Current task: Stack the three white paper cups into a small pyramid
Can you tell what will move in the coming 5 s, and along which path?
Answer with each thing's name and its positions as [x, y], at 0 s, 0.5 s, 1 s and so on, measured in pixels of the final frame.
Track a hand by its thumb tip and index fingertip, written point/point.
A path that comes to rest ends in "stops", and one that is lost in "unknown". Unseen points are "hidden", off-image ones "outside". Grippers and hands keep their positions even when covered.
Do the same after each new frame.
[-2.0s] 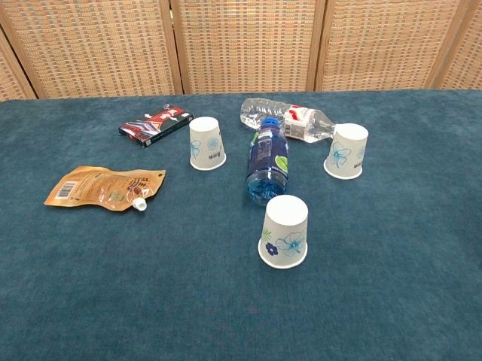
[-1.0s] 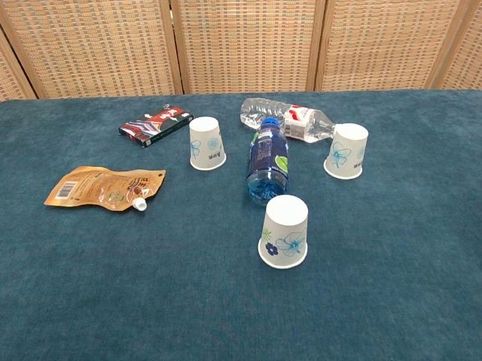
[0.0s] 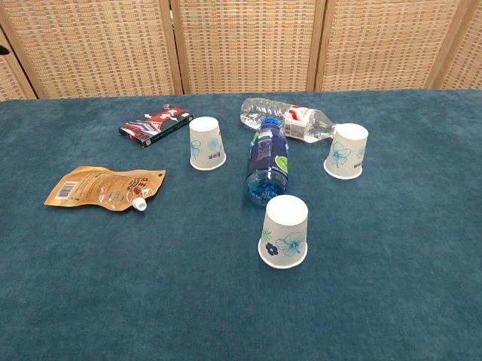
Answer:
white paper cup with blue flowers: [206, 144] [206, 144] [206, 144] [206, 144] [205, 145] [203, 144] [199, 138] [181, 162] [198, 199] [219, 223] [233, 227]
left robot hand: [0, 126]/[8, 52] [75, 136]/[114, 75] [144, 135]/[176, 82] [185, 140]/[210, 97] [198, 154]/[217, 120] [196, 154]/[212, 122] [188, 150]/[209, 117] [165, 174]/[195, 144] [181, 212]/[215, 181] [202, 235]/[237, 204] [216, 239]/[252, 205]

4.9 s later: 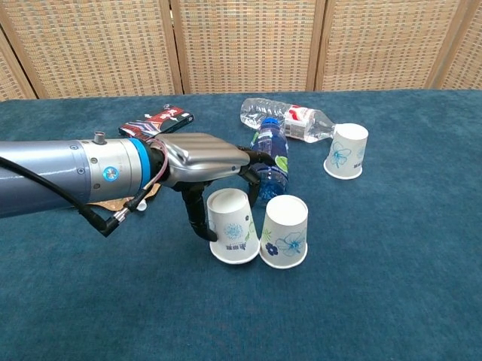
left robot hand: [215, 239]/[251, 205] [216, 238]/[260, 199] [189, 192]/[239, 139] [75, 129]/[119, 49] outside outside outside outside outside outside outside
right robot hand: outside outside outside outside outside [474, 103]/[444, 24] [355, 121]/[321, 54] [340, 142]/[314, 100] [354, 149]/[332, 113] [364, 153]/[348, 124] [359, 155]/[348, 125]

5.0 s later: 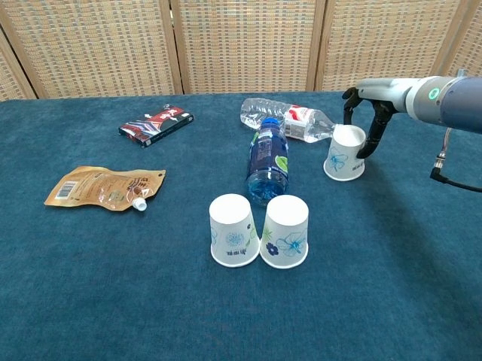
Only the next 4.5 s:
white paper cup with blue flowers: [346, 153] [350, 125] [344, 110] [317, 130] [287, 153] [263, 173] [265, 180] [267, 187] stops
right robot hand: [359, 156]/[347, 127] [365, 129]/[354, 96] [364, 116]/[347, 76] [345, 135]/[316, 86] [315, 158]/[284, 109] [288, 177]/[258, 131] [289, 184]/[260, 140] [290, 190]/[261, 147] [297, 187]/[259, 143] [325, 179]/[278, 128]

